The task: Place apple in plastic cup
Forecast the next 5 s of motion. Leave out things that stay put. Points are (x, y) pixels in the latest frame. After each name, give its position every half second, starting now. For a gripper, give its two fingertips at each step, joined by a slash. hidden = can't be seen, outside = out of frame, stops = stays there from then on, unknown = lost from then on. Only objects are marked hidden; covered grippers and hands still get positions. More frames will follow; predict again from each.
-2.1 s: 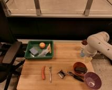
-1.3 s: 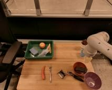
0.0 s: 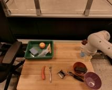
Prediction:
robot's right gripper: (85, 62)/(82, 52) (76, 54)/(72, 45) (68, 52)/(64, 44) (68, 52)/(63, 43) (60, 50)/(56, 41) (54, 49)/(50, 41) (49, 49)/(45, 41) (49, 49)/(45, 41) (44, 48)/(39, 41) (43, 48)/(38, 41) (44, 49)/(38, 43)

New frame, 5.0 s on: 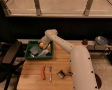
red-yellow apple: (42, 45) (42, 45) (42, 45) (42, 45) (42, 43) (48, 41) (58, 40) (67, 41) (68, 41) (73, 42) (78, 42)
robot's right gripper: (44, 49)/(38, 43) (43, 49)/(38, 43) (44, 48)/(39, 43) (42, 47)/(40, 45) (42, 44)/(42, 44) (47, 42)/(47, 41) (58, 41)/(58, 40) (68, 42)/(68, 42) (68, 42)/(68, 42) (71, 42)/(71, 42) (78, 43)/(78, 42)

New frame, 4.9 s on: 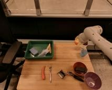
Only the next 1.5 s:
red-yellow apple: (77, 42) (80, 44) (83, 46) (83, 47)
robot's right gripper: (77, 43)/(77, 42) (80, 45)/(80, 44) (83, 49)/(82, 43) (84, 52)/(82, 43)

